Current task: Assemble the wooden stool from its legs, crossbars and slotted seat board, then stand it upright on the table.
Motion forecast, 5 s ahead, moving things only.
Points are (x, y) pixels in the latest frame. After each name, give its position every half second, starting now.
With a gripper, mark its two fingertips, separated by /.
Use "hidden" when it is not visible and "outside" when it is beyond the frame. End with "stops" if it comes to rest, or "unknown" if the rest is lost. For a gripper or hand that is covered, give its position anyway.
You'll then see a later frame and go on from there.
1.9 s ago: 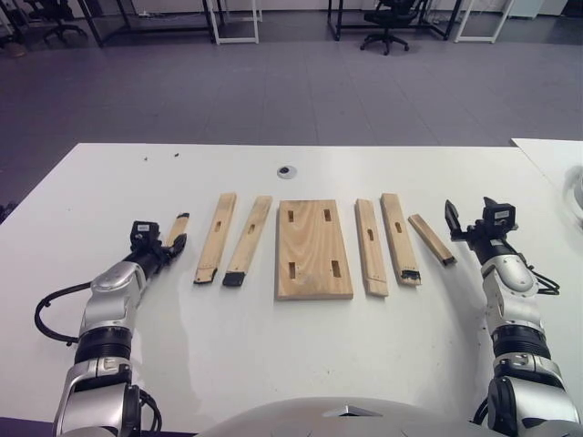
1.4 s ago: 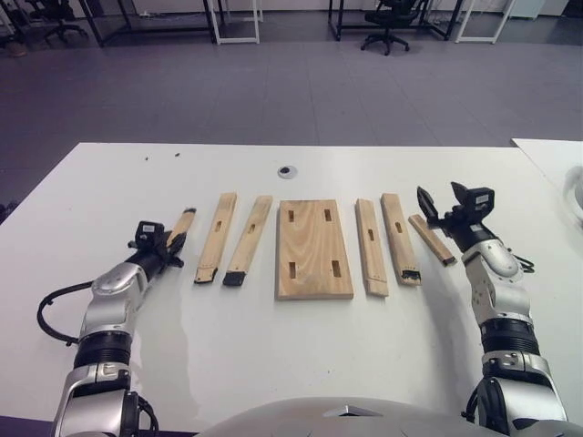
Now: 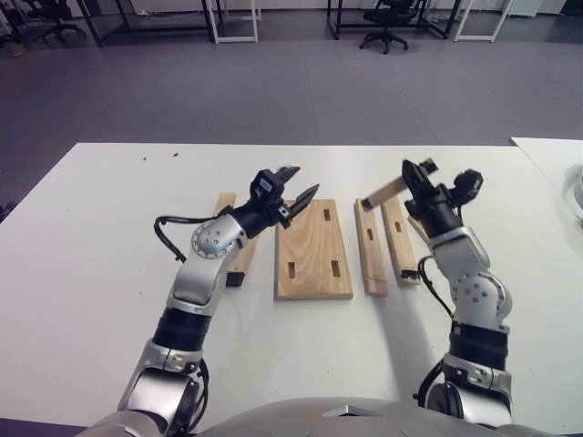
short wooden crossbar: (399, 185) (399, 210) (397, 220) (393, 220) (387, 221) (382, 221) (377, 212) (371, 183) (361, 187) (322, 202) (250, 221)
plain wooden leg: (371, 247) (371, 247) (377, 247) (385, 249) (382, 249) (379, 249) (372, 238) (349, 205) (333, 204) (291, 218) (212, 238)
wooden leg with torn black tape: (401, 239) (401, 239) (403, 240) (407, 240) (409, 239) stops
left gripper: (300, 168)/(319, 184) (279, 179)/(301, 190) (269, 186)/(291, 195) (265, 189)/(288, 198) (266, 190)/(289, 198) (267, 191)/(290, 198) (276, 186)/(296, 190) (307, 171)/(321, 165) (313, 173)/(330, 165) (271, 188)/(284, 178) (192, 217)/(200, 204)
right gripper: (404, 160)/(419, 166) (404, 186)/(417, 191) (398, 198)/(409, 200) (386, 199)/(397, 198) (379, 218)/(393, 212) (372, 236)/(389, 226) (362, 241)/(382, 227) (342, 213)/(363, 198) (329, 215)/(352, 200) (334, 232)/(357, 215) (346, 259)/(365, 238)

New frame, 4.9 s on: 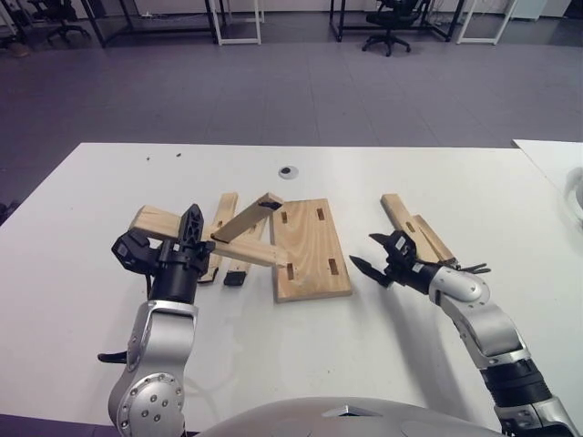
slotted wooden seat board: (310, 249) (296, 248) (293, 248) (300, 246) (307, 244) (316, 243) stops
short wooden crossbar: (247, 218) (261, 232) (269, 224) (291, 229) (314, 234) (327, 233) (332, 233) stops
plain wooden leg: (210, 238) (217, 239) (222, 229) (244, 226) (266, 223) (278, 228) (283, 229) stops
wooden leg with black taped end: (248, 240) (248, 240) (248, 240) (248, 240) (248, 240) (248, 240) (249, 240) (250, 239) (259, 227) (296, 175) (338, 141)
left gripper: (189, 218)/(196, 204) (204, 213)/(215, 205) (210, 200)/(224, 193) (238, 185)/(256, 183) (265, 170)/(287, 173) (240, 199)/(268, 205) (231, 218)/(260, 226) (233, 230)/(259, 237) (241, 231)/(264, 239) (272, 184)/(293, 198) (290, 142)/(311, 163)
right gripper: (349, 256)/(369, 235) (332, 274)/(350, 251) (327, 274)/(346, 251) (334, 265)/(354, 244) (341, 257)/(363, 238) (378, 222)/(405, 208) (388, 210)/(417, 197) (381, 212)/(410, 199) (373, 199)/(400, 189) (362, 130)/(383, 127) (367, 85)/(383, 89)

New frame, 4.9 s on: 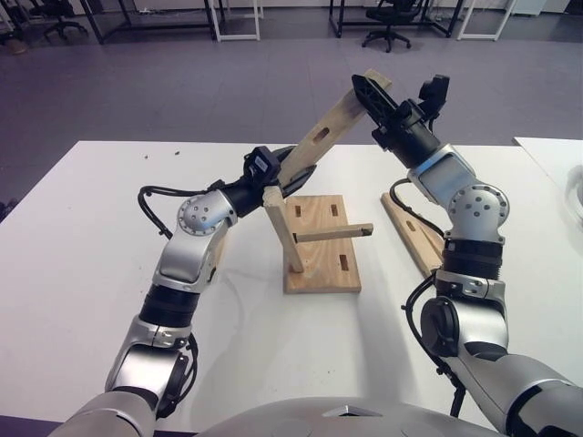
slotted wooden seat board: (320, 243) (320, 243) (323, 243) (328, 244) (334, 243) (339, 239) (337, 237) (333, 235) (332, 235) (327, 247) (326, 255)
short wooden crossbar: (332, 233) (332, 233) (338, 233) (348, 232) (358, 230) (364, 225) (361, 224) (355, 224) (351, 227) (328, 241) (305, 244)
plain wooden leg: (283, 229) (283, 229) (290, 231) (302, 232) (314, 233) (323, 229) (321, 227) (314, 224) (308, 224) (283, 227) (266, 216)
wooden leg with black taped end: (325, 133) (390, 171) (411, 211) (406, 216) (404, 219) (410, 212) (404, 210) (401, 210) (398, 215) (377, 242) (348, 260)
left gripper: (297, 146)/(316, 166) (261, 127)/(291, 151) (257, 138)/(292, 158) (275, 137)/(313, 154) (291, 134)/(332, 149) (298, 127)/(343, 142) (293, 117)/(339, 132) (291, 96)/(335, 118) (269, 115)/(306, 142) (224, 183)/(248, 211) (251, 251)/(264, 282)
right gripper: (353, 75)/(369, 78) (423, 128)/(437, 134) (436, 173)/(453, 178) (420, 179)/(440, 183) (400, 189)/(426, 190) (371, 211)/(411, 206) (374, 197)/(413, 191) (398, 142)/(433, 137) (387, 154)/(414, 151) (362, 203)/(383, 192) (359, 229)/(377, 207)

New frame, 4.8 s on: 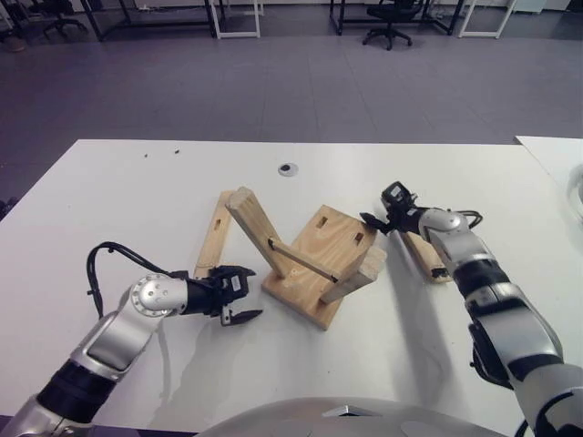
slotted wooden seat board: (322, 266) (332, 239) (330, 234) (329, 229) (324, 235) (319, 241) (313, 248) (318, 246) (323, 245) stops
short wooden crossbar: (304, 260) (307, 218) (309, 214) (312, 209) (298, 204) (285, 198) (272, 193) (293, 183) (314, 173) stops
short wooden crossbar: hidden (434, 240) (435, 240) (435, 240) (433, 239) (431, 239) (428, 238) hidden hidden hidden (404, 170)
plain wooden leg: (258, 232) (278, 191) (278, 188) (279, 185) (281, 178) (284, 171) (287, 165) (317, 164) (347, 163) (353, 163) (353, 163)
wooden leg with black taped end: (353, 276) (341, 237) (344, 229) (347, 222) (314, 218) (281, 213) (248, 208) (264, 190) (280, 171) (283, 168) (283, 168)
wooden leg with torn black tape: (414, 238) (414, 238) (414, 238) (414, 238) (408, 238) (402, 238) (396, 239) (399, 240) stops
left gripper: (256, 273)/(263, 311) (242, 217)/(264, 238) (266, 238)/(287, 266) (291, 259)/(310, 294) (271, 237)/(291, 269) (252, 215)/(271, 244) (233, 194)/(252, 219) (249, 198)/(269, 222) (265, 203)/(285, 225) (253, 191)/(278, 208) (286, 127)/(310, 131)
right gripper: (360, 214)/(383, 195) (359, 252)/(369, 225) (352, 245)/(365, 219) (344, 239)/(361, 214) (357, 240)/(373, 213) (370, 242)/(386, 212) (383, 243)/(398, 210) (381, 227)/(403, 202) (379, 211)/(408, 195) (412, 227)/(433, 220) (401, 185)/(419, 175)

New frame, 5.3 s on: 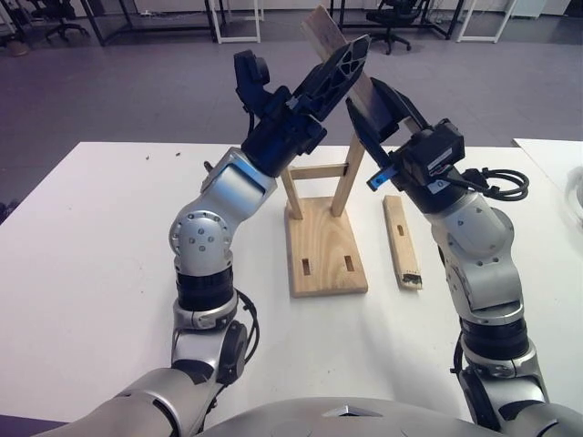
short wooden crossbar: (348, 69) (346, 84) (343, 97) (327, 112) (290, 140) (241, 174) (193, 208) (193, 210) (195, 210) (196, 147) (227, 66)
wooden leg with black-edged tip: hidden hidden (215, 239) (215, 239) (213, 239) (208, 241) (202, 242) (203, 242) (205, 238) (224, 166) (277, 84)
left gripper: (351, 46)/(370, 36) (333, 67)/(348, 58) (320, 76)/(334, 68) (309, 80)/(322, 73) (275, 111)/(286, 105) (228, 153)/(240, 148) (182, 195)/(193, 190) (182, 215)/(199, 213) (184, 240)/(207, 244) (198, 190)/(224, 198) (238, 121)/(270, 135)
right gripper: (347, 98)/(371, 77) (345, 110)/(367, 90) (341, 120)/(362, 100) (337, 131)/(361, 107) (346, 152)/(374, 126) (370, 183)/(397, 165) (394, 214)/(420, 203) (390, 214)/(416, 203) (388, 214)/(414, 203) (372, 138)/(395, 134) (345, 32)/(363, 38)

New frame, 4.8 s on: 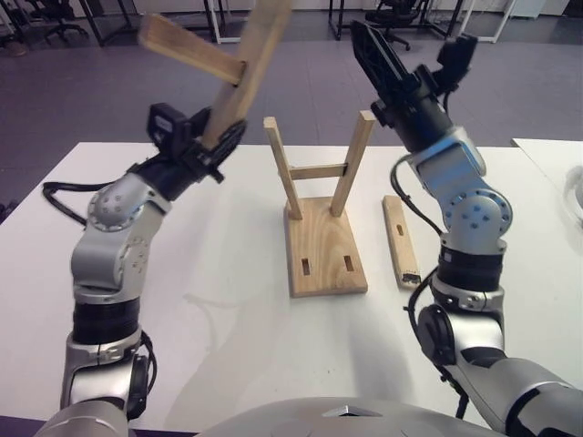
slotted wooden seat board: (324, 246) (324, 246) (324, 246) (324, 246) (324, 246) (326, 246) (332, 245) (346, 239) (345, 233) stops
short wooden crossbar: (318, 171) (318, 171) (318, 171) (318, 171) (318, 171) (318, 173) (321, 173) (331, 169) (333, 162) stops
short wooden crossbar: (192, 50) (280, 91) (359, 215) (380, 220) (387, 225) (370, 223) (357, 222) (362, 222) (362, 216) stops
plain wooden leg: (353, 164) (353, 164) (353, 164) (353, 164) (353, 164) (352, 164) (354, 164) (362, 159) (364, 152) stops
wooden leg with black taped end: (283, 168) (283, 168) (283, 168) (283, 168) (283, 168) (285, 170) (289, 172) (300, 169) (302, 162) stops
wooden leg with black-edged tip: (246, 66) (323, 111) (390, 224) (415, 229) (420, 237) (410, 225) (403, 215) (407, 209) (408, 202) stops
left gripper: (211, 107)/(245, 120) (278, 140)/(308, 158) (287, 198)/(312, 223) (267, 196)/(299, 222) (263, 198)/(295, 224) (266, 200)/(298, 225) (269, 198)/(301, 223) (267, 186)/(303, 208) (262, 180)/(300, 202) (263, 175)/(300, 197) (270, 177)/(306, 201)
right gripper: (353, 21)/(371, 27) (334, 48)/(353, 54) (404, 187)/(418, 192) (432, 197)/(446, 203) (439, 204)/(454, 210) (418, 191)/(437, 194) (401, 180)/(424, 180) (399, 175)/(421, 172) (404, 165)/(428, 163) (410, 216)/(440, 217) (391, 238)/(418, 230)

